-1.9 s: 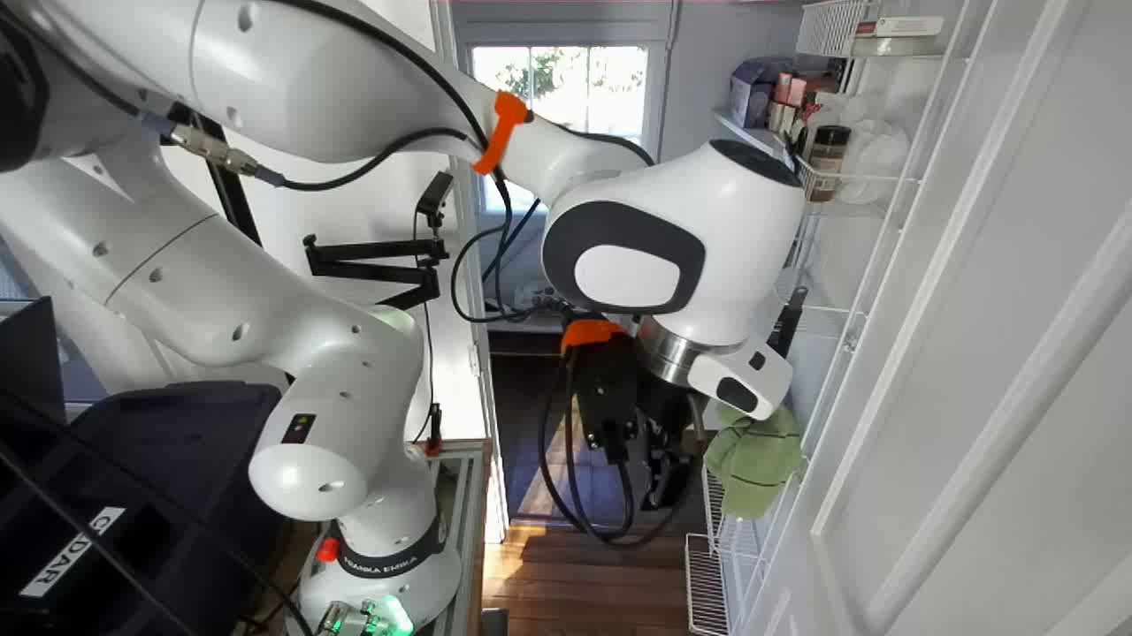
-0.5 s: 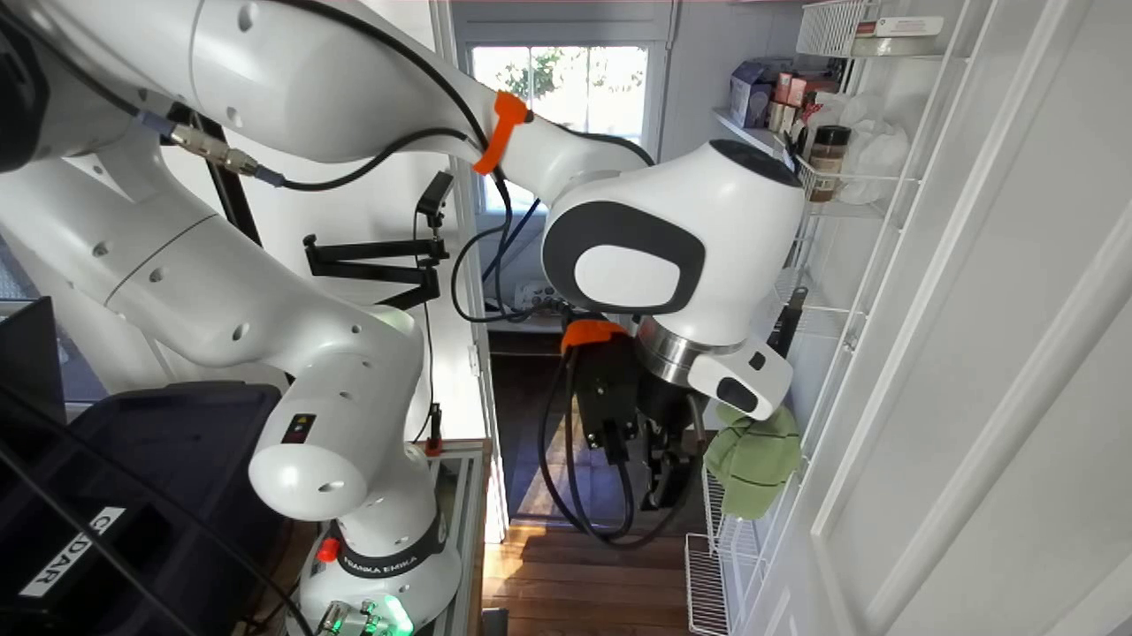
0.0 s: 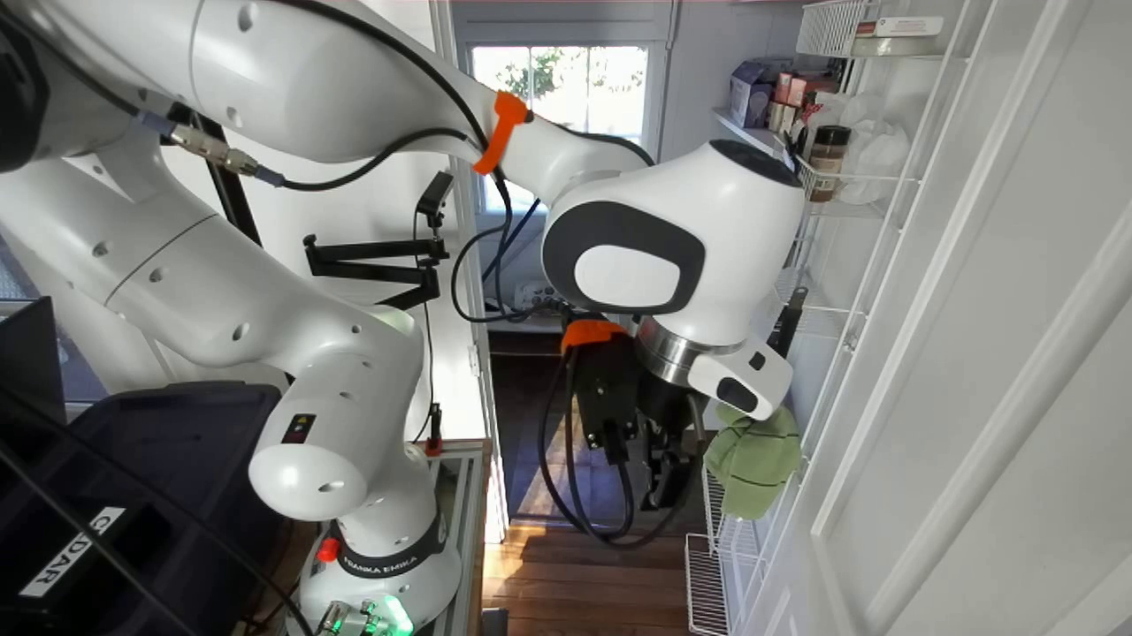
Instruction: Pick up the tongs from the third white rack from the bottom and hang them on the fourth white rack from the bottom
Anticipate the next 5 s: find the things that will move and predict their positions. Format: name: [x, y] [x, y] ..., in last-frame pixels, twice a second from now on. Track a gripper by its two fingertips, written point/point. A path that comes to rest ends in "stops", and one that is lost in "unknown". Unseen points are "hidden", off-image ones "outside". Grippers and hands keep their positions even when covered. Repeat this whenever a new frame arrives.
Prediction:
gripper: [649, 507]/[629, 442] [649, 507]/[629, 442] [649, 507]/[629, 442] [648, 462]/[632, 399] [698, 396]/[672, 342] [742, 364]/[712, 316] [747, 363]/[718, 313] [767, 364]/[754, 311] [788, 345]/[784, 290] [799, 332]/[799, 277] [797, 331]/[800, 287]

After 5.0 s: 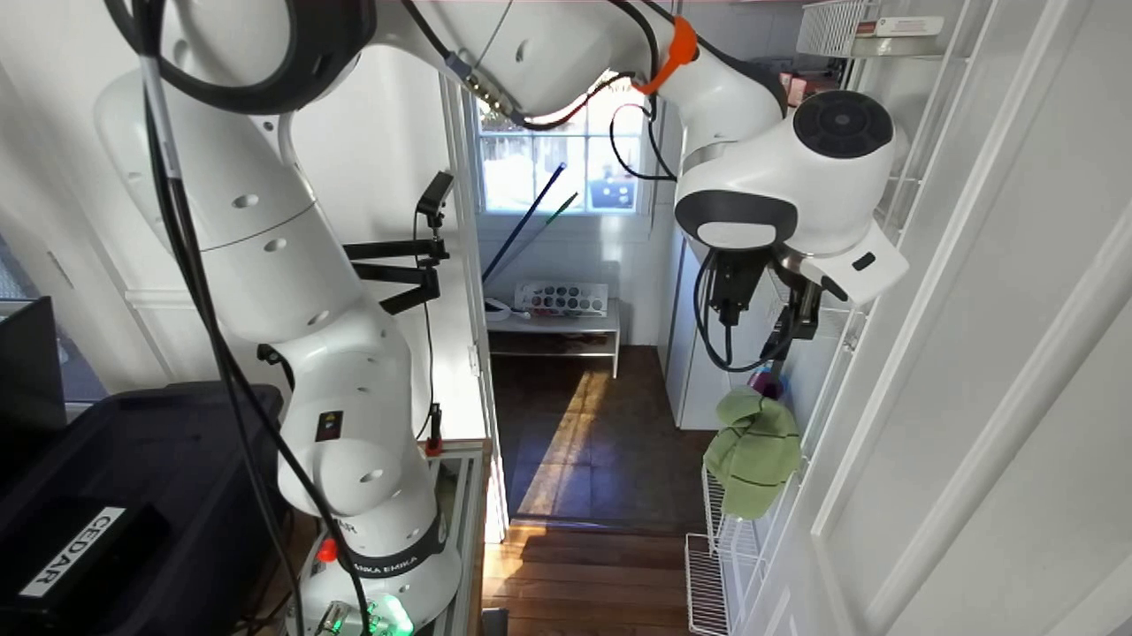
black and steel tongs: [780, 341] [780, 341] [781, 341] [789, 338] [800, 333] [811, 328] [817, 317] [820, 312] [822, 310] [827, 301] [834, 286]
gripper: [797, 331]/[800, 287] [799, 309]/[800, 292] [800, 298]/[800, 295] [805, 297]/[805, 294] [815, 292]/[814, 290] [830, 284]/[830, 281] [839, 264]/[839, 261] [841, 256]/[840, 253] [843, 262]/[842, 259] [849, 243]/[849, 240] [865, 220]/[864, 218]

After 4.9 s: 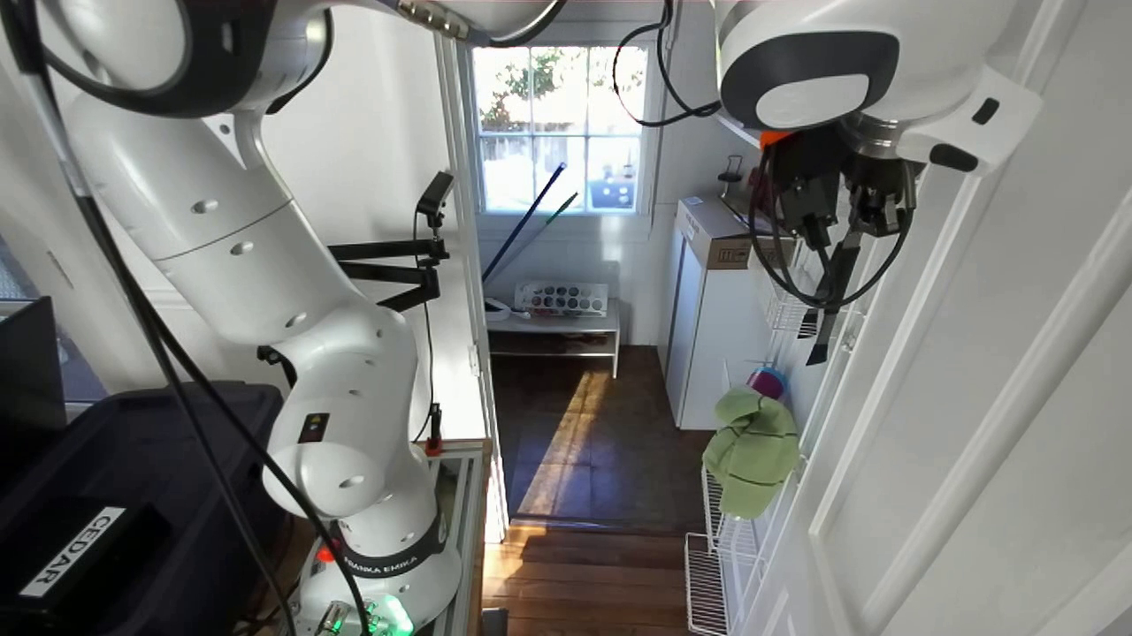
black and steel tongs: [833, 288] [838, 282] [844, 276] [844, 269] [841, 244] [848, 233] [858, 224] [867, 214] [875, 196] [884, 179] [896, 144]
gripper: [860, 228]/[859, 225] [874, 204]/[873, 201] [875, 211]/[874, 208] [879, 207]/[878, 204] [881, 178]/[880, 175] [892, 161]/[890, 157] [907, 144]/[906, 140] [928, 129]/[926, 126] [946, 78]/[944, 74] [945, 79]/[943, 76] [960, 33]/[957, 29]

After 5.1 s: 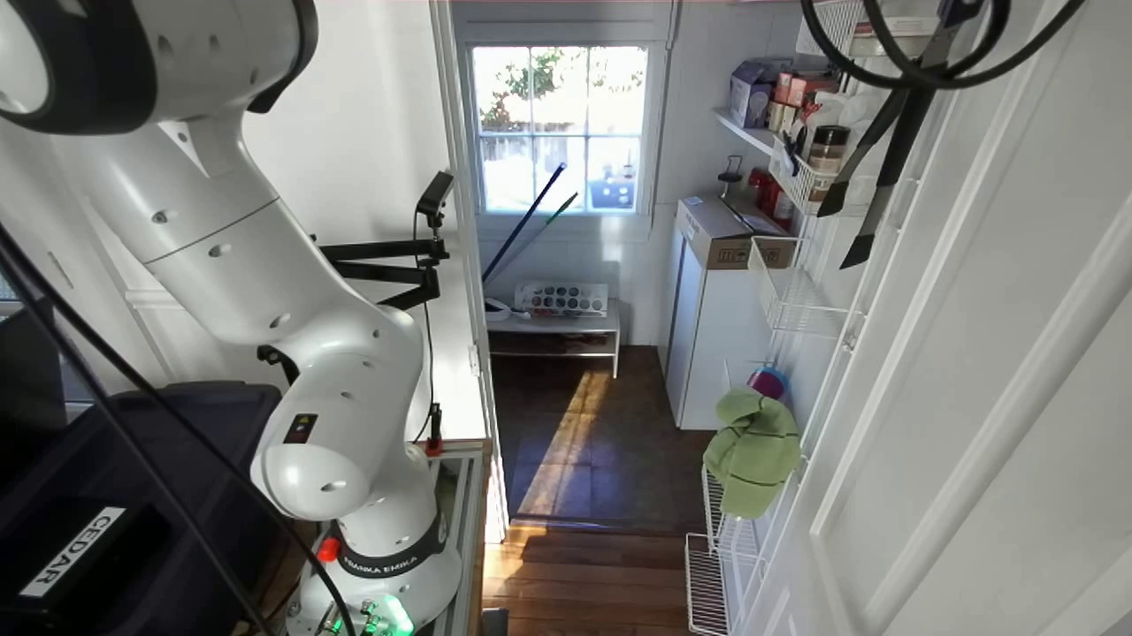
black and steel tongs: [897, 136] [920, 112] [932, 92] [921, 76] [904, 72] [889, 96] [872, 136] [854, 173] [833, 208] [823, 226] [823, 226]
gripper: [962, 21]/[959, 17] outside outside outside outside outside outside outside outside outside [1003, 34]/outside

